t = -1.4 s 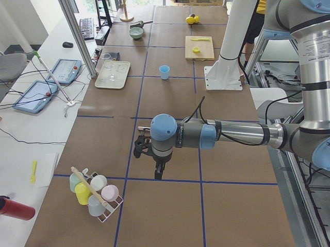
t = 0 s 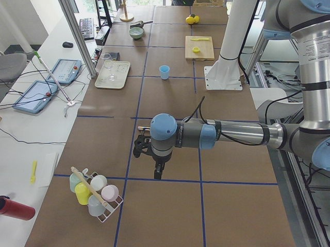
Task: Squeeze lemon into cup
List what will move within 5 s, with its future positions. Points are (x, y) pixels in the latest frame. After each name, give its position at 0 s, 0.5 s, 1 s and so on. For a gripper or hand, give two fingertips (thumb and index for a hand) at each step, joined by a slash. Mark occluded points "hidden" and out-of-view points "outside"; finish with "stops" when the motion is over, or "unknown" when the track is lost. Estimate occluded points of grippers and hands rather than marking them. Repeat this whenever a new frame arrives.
hand on the left: outside outside outside outside outside (68, 41)/(72, 43) (68, 40)/(72, 43) (68, 40)/(73, 42) (69, 38)/(74, 41) (76, 31)/(82, 33) (84, 23)/(89, 25)
robot's right gripper: (174, 4)/(172, 0) (171, 11)/(167, 7) (177, 25)/(174, 20) (185, 38)/(184, 33) (191, 46)/(190, 40) (192, 50)/(191, 44) (194, 53)/(193, 47) (196, 54)/(195, 48) stops

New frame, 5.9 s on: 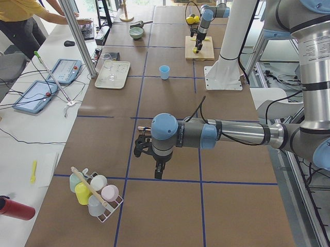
yellow lemon slice: (196, 49) (195, 49) (194, 49) (194, 49) (189, 49) (177, 52) (171, 58) (165, 63) hidden hidden hidden
hand on the left: (86, 20)/(92, 21) (86, 20)/(92, 21) (80, 27)/(86, 28) (73, 34)/(78, 36) (69, 39)/(73, 41) (69, 38)/(74, 41) (71, 35)/(75, 37) (72, 32)/(76, 33) (72, 33)/(76, 34) (71, 36)/(75, 38) (69, 39)/(74, 42)
robot's right gripper: (197, 55)/(196, 50) (196, 54)/(195, 50) (195, 51)/(194, 48) (194, 51)/(194, 49) (189, 50)/(189, 48) (176, 54)/(177, 51) (163, 64)/(164, 60) (163, 67)/(164, 64) (164, 68)/(165, 64) (164, 68)/(166, 61) (162, 58)/(163, 51)

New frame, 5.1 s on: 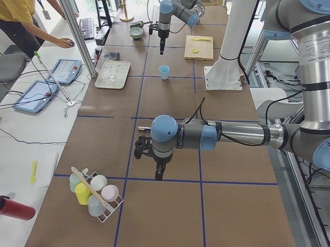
hand on the left: (69, 40)/(74, 42) (69, 38)/(73, 41) (65, 33)/(69, 36) (63, 31)/(67, 33) outside outside outside outside outside outside outside
hand on the right: (75, 16)/(79, 15) (75, 16)/(79, 15) (75, 16)/(79, 15) (75, 16)/(79, 15) outside (87, 7)/(90, 6) outside outside outside outside outside
robot's left gripper: (160, 177)/(164, 158) (159, 176)/(163, 157) (159, 176)/(163, 158) (159, 177)/(163, 158) (155, 167)/(158, 150) (151, 149)/(154, 134) (145, 137)/(148, 123) (139, 128)/(144, 115) (129, 117)/(136, 106) (123, 118)/(132, 107) (134, 131)/(139, 120)
robot's right gripper: (162, 55)/(162, 49) (155, 33)/(154, 27) (160, 19)/(157, 13) (170, 11)/(169, 6) (176, 10)/(175, 5) stops

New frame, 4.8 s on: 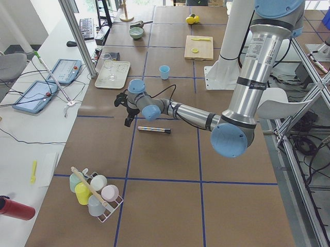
steel muddler with black tip: (154, 130) (154, 130) (154, 130) (154, 130) (152, 122) (149, 114) (144, 100) (141, 83) (148, 73) (154, 63) (160, 54)
robot's left gripper: (128, 126)/(135, 115) (138, 134)/(142, 124) (139, 134)/(143, 126) (142, 133)/(145, 126) (143, 130)/(145, 127) (140, 117)/(142, 114) (131, 90)/(133, 88) (136, 65)/(139, 63) (148, 48)/(152, 47) (152, 42)/(155, 41) (156, 46)/(159, 45)

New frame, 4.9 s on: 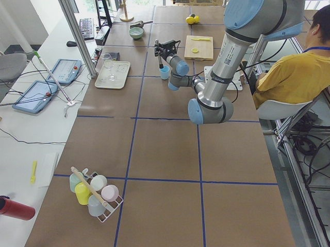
steel muddler with black tip: (159, 54) (161, 56) (162, 58) (162, 58) (161, 57) (159, 56) (159, 76) (160, 98) (160, 121) (160, 126) (160, 128)
robot's left gripper: (155, 46)/(159, 45) (157, 48)/(160, 47) (159, 54)/(162, 53) (159, 45)/(162, 43) (153, 39)/(156, 38) (150, 51)/(153, 49) (148, 81)/(150, 79) (148, 111)/(149, 109) (149, 126)/(150, 124) (149, 129)/(150, 127) (144, 127)/(149, 120)

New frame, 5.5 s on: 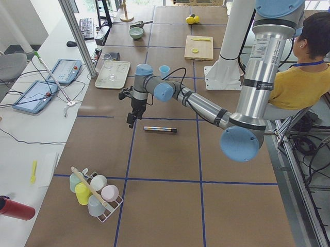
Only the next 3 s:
hand on the left: outside (267, 76)/(271, 74) (267, 76)/(271, 73) (267, 76)/(271, 73) (265, 76)/(269, 73) (264, 77)/(266, 74) (262, 77)/(263, 74)
robot's left gripper: (131, 128)/(139, 121) (134, 164)/(145, 151) (156, 187)/(161, 169) (156, 182)/(160, 164) stops

